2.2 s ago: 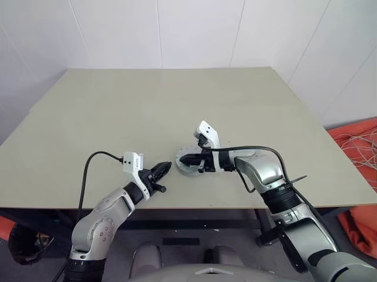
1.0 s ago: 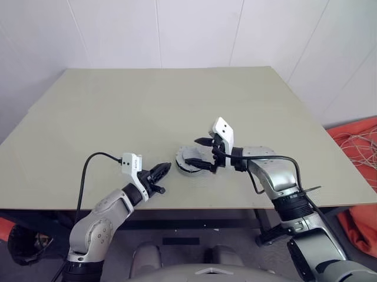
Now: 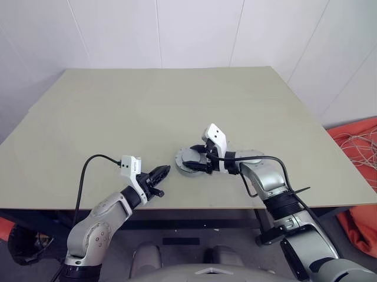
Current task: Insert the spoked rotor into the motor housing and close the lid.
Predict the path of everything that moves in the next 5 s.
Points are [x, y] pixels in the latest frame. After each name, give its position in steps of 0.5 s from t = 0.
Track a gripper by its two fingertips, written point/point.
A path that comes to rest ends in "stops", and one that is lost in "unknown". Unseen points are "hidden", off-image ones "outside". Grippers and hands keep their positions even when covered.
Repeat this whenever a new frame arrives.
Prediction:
left gripper: [170, 166]/[170, 167] [170, 165]/[170, 167] [170, 165]/[170, 167] [171, 160]/[171, 162] [173, 148]/[172, 149] [178, 146]/[177, 147] [185, 147]/[183, 149] [186, 151]/[184, 153] [186, 152]/[185, 153] [187, 152]/[186, 154] [190, 152]/[188, 154]
right gripper: [182, 163]/[190, 147] [182, 163]/[189, 147] [182, 163]/[189, 147] [182, 163]/[190, 147] [182, 164]/[189, 147] [181, 164]/[188, 147] [181, 163]/[188, 147] [181, 164]/[188, 148] [181, 165]/[189, 148] [183, 168]/[192, 148] [199, 163]/[209, 145]

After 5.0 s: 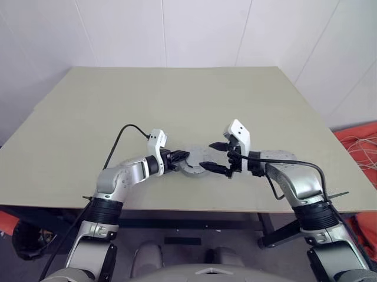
gray round lid: [194, 159] [195, 159] [196, 160] [197, 160] [196, 160] [192, 159] [190, 158] [189, 158] [188, 158] [185, 155] [184, 153]
gray motor housing: [194, 163] [195, 164] [196, 164] [197, 164] [196, 164] [192, 163] [190, 162] [190, 162] [189, 162] [186, 159] [184, 157]
left gripper: [190, 152]/[188, 154] [191, 152]/[190, 154] [192, 152]/[191, 154] [192, 152]/[191, 154] [192, 152]/[191, 154] [188, 152]/[187, 153] [186, 150]/[185, 151] [186, 149]/[184, 151] [186, 148]/[185, 150] [187, 143]/[186, 146] [153, 160]/[152, 163]
right gripper: [199, 163]/[209, 145] [204, 149]/[217, 144] [205, 152]/[217, 154] [207, 162]/[219, 169] [199, 157]/[209, 170] [191, 151]/[202, 169] [193, 155]/[201, 166] [192, 155]/[199, 167] [191, 156]/[198, 167] [190, 153]/[196, 164] [188, 149]/[194, 161]

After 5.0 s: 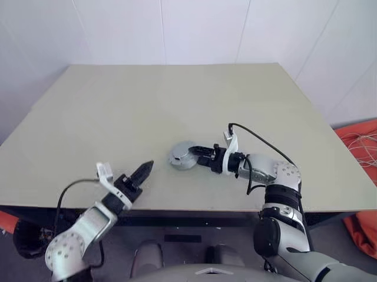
gray round lid: [184, 153] [176, 142] [168, 141] [175, 136] [174, 135] [173, 135] [171, 137] [174, 136] [174, 148] [182, 153] [184, 154]
gray motor housing: [184, 157] [177, 146] [170, 146] [176, 141] [175, 140] [174, 141] [171, 143] [175, 141] [176, 153] [182, 157] [184, 158]
left gripper: [153, 160]/[152, 163] [157, 155]/[156, 169] [156, 147]/[160, 160] [161, 130]/[165, 147] [165, 134]/[169, 152] [165, 133]/[170, 153] [165, 136]/[170, 155] [168, 150]/[169, 165] [158, 140]/[159, 152] [151, 135]/[151, 147] [149, 137]/[149, 147]
right gripper: [188, 149]/[194, 161] [181, 139]/[188, 150] [175, 138]/[181, 150] [179, 136]/[185, 148] [179, 137]/[183, 147] [178, 138]/[182, 148] [176, 139]/[181, 150] [180, 137]/[185, 148] [180, 149]/[185, 158] [184, 150]/[194, 163] [187, 152]/[199, 155]

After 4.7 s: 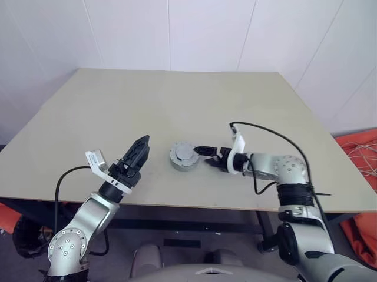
left gripper: [149, 135]/[149, 147] [149, 139]/[149, 148] [150, 142]/[148, 148] [151, 146]/[150, 150] [153, 146]/[152, 150] [157, 147]/[156, 151] [158, 150]/[158, 153] [160, 153]/[159, 156] [161, 154]/[160, 157] [161, 155]/[160, 157] [162, 152]/[150, 150]
right gripper: [193, 149]/[204, 160] [183, 153]/[196, 152] [173, 157]/[187, 143] [170, 160]/[184, 143] [172, 158]/[185, 144] [174, 159]/[186, 145] stops

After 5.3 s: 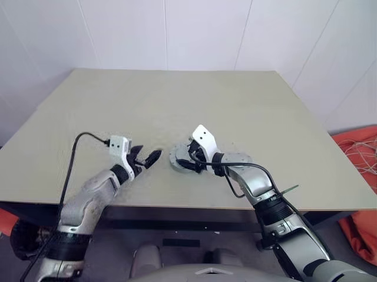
left gripper: [162, 150]/[143, 146] [173, 142]/[166, 137] [181, 146]/[179, 145] [181, 150]/[179, 149] [180, 149]/[178, 148] [182, 150]/[180, 149] [184, 150]/[182, 148] [186, 149]/[184, 148] stops
right gripper: [176, 160]/[187, 146] [175, 160]/[187, 146] [174, 160]/[187, 146] [174, 160]/[186, 146] [174, 160]/[186, 146] [174, 160]/[187, 146] [183, 155]/[198, 142] [199, 144]/[215, 137] [192, 150]/[205, 151] [190, 155]/[203, 160] [188, 159]/[200, 169]

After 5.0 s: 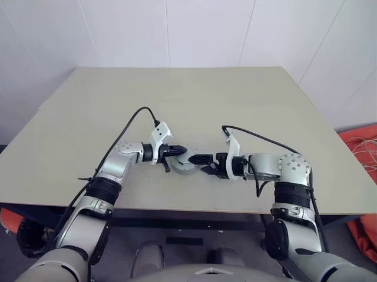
gray round lid: [186, 157] [184, 156] [183, 155] [181, 154] [180, 154] [179, 154] [178, 153] [178, 154] [178, 154] [178, 143] [178, 137]
gray motor housing: [186, 161] [184, 160] [183, 159] [181, 157] [180, 158] [180, 158] [179, 157] [179, 158] [178, 158] [178, 148] [178, 142]
left gripper: [187, 150]/[186, 149] [187, 149]/[186, 148] [187, 149]/[186, 148] [187, 148]/[186, 147] [182, 149]/[181, 148] [178, 150]/[176, 149] [177, 148]/[175, 147] [176, 148]/[175, 147] [176, 147]/[174, 147] [165, 146]/[164, 149] [155, 162]/[154, 165]
right gripper: [188, 159]/[200, 169] [188, 157]/[198, 166] [189, 154]/[196, 163] [190, 151]/[195, 159] [187, 148]/[193, 160] [183, 143]/[192, 161] [183, 145]/[190, 160] [184, 150]/[190, 161] [184, 155]/[189, 162] [185, 145]/[189, 154] [185, 139]/[188, 148]

